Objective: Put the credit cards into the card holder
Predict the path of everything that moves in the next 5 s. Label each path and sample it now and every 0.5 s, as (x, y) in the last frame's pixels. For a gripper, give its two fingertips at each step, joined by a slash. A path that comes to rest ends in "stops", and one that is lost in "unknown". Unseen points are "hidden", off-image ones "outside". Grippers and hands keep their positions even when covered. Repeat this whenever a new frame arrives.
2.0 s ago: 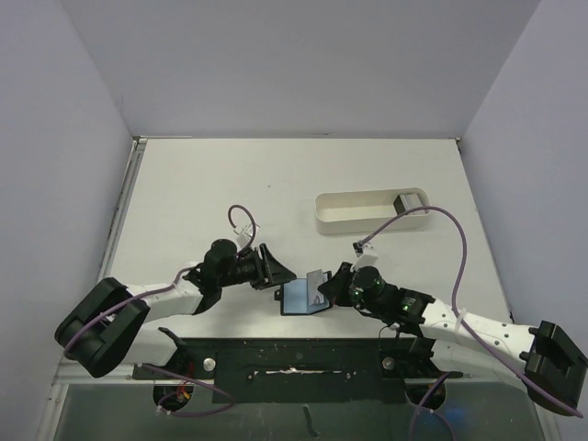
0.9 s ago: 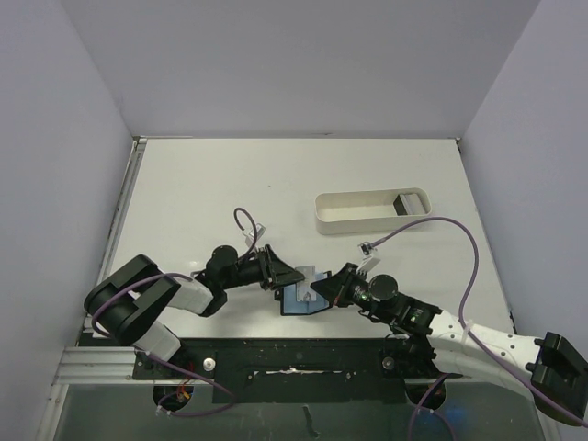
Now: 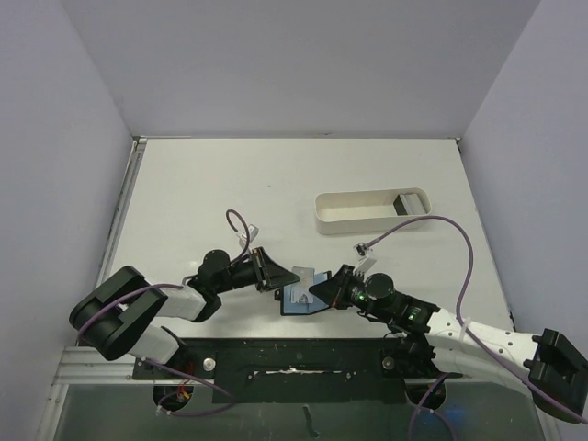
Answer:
silver credit card: (302, 286) (302, 286) (300, 287) (300, 287) (299, 288) (301, 284) (303, 280) (304, 279) (307, 280) (314, 280) (307, 280)
robot's left gripper: (299, 279)/(299, 278) (298, 278)/(298, 278) (297, 278)/(297, 278) (295, 279)/(295, 279) (295, 279)/(295, 279) (291, 277)/(292, 275) (290, 282)/(291, 281) (293, 286)/(293, 285) stops

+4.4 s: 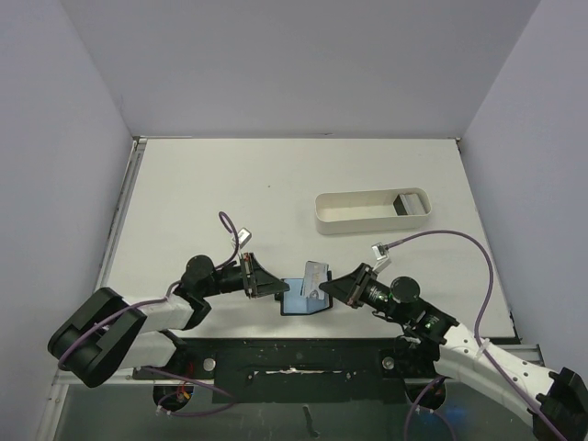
silver credit card: (315, 280) (308, 280) (301, 279) (301, 278) (300, 279) (300, 279) (299, 281) (299, 283) (298, 284) (298, 285) (302, 286)
robot's right gripper: (320, 285)/(320, 285) (316, 282)/(316, 282) (307, 284)/(307, 284) (307, 283)/(307, 283) (306, 283)/(306, 283) (307, 283)/(309, 284) (304, 282)/(306, 284) (306, 287)/(306, 287) (310, 287)/(311, 287) (303, 277)/(307, 279) (311, 275)/(311, 275)

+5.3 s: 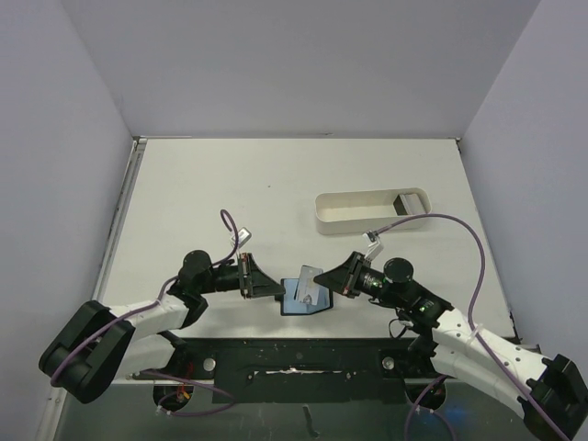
robot's right gripper: (315, 278)/(315, 278) (313, 274)/(313, 274) (309, 277)/(309, 277) (310, 279)/(310, 279) (307, 282)/(308, 282) (313, 281)/(313, 281) (308, 283)/(308, 283) (306, 285)/(306, 285) (305, 287)/(305, 287) (304, 287)/(304, 287) (304, 291)/(305, 292)

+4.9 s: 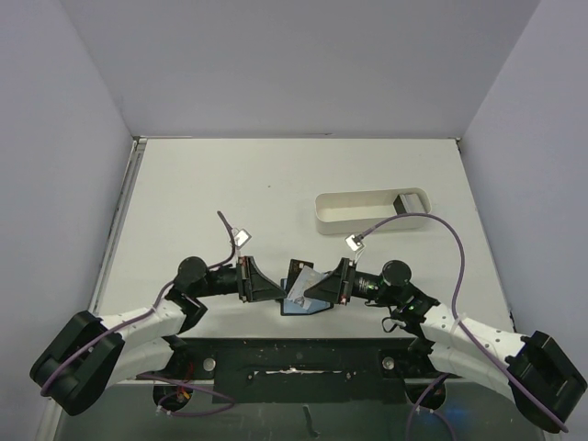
silver credit card: (306, 288) (310, 286) (321, 285) (329, 287) (334, 288) (336, 289) (337, 289) stops
black credit card: (299, 278) (297, 278) (294, 277) (298, 283) (302, 287) (303, 289) (303, 292) (303, 294) (305, 295) stops
robot's left gripper: (287, 294)/(287, 294) (286, 292)/(286, 292) (285, 290)/(285, 290) (291, 297)/(291, 297) (294, 298)/(294, 298) (296, 299)/(296, 299) (294, 303)/(294, 303) (295, 306)/(295, 306) (298, 305)/(298, 305) stops
robot's right gripper: (304, 292)/(305, 292) (309, 290)/(309, 290) (319, 287)/(319, 287) (329, 288)/(329, 288) (333, 294)/(333, 294) (334, 294)/(334, 294) (335, 293)/(335, 293) (337, 296)/(337, 296) stops

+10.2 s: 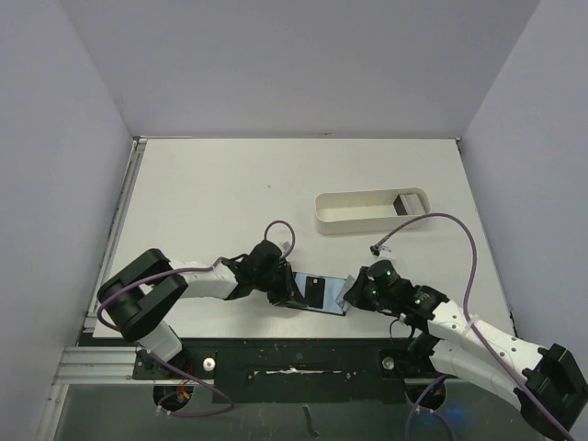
silver credit card: (347, 293) (345, 293) (346, 293) (350, 291) (354, 289) (354, 290) (353, 290) (353, 289) (353, 286) (351, 279) (331, 280)
black credit card: (315, 293) (315, 293) (314, 294) (317, 294) (320, 293) (320, 293) (323, 293) (328, 292) stops
robot's left gripper: (306, 304)/(306, 304) (308, 305)/(308, 305) (306, 307)/(306, 307) (312, 305)/(312, 305) (309, 303)/(315, 301) (309, 293)/(317, 292) (314, 288)/(323, 287) (321, 287)/(329, 286) (321, 289)/(330, 287) (312, 273)/(323, 274) (310, 279)/(316, 283)
robot's right gripper: (345, 298)/(345, 298) (344, 298)/(344, 298) (345, 298)/(345, 298) (345, 298)/(345, 298) (352, 294)/(352, 294) (352, 295)/(352, 295) (352, 296)/(352, 296) (350, 294)/(350, 294) (355, 294)/(355, 294) (348, 286)/(348, 286) (324, 287)/(324, 287)

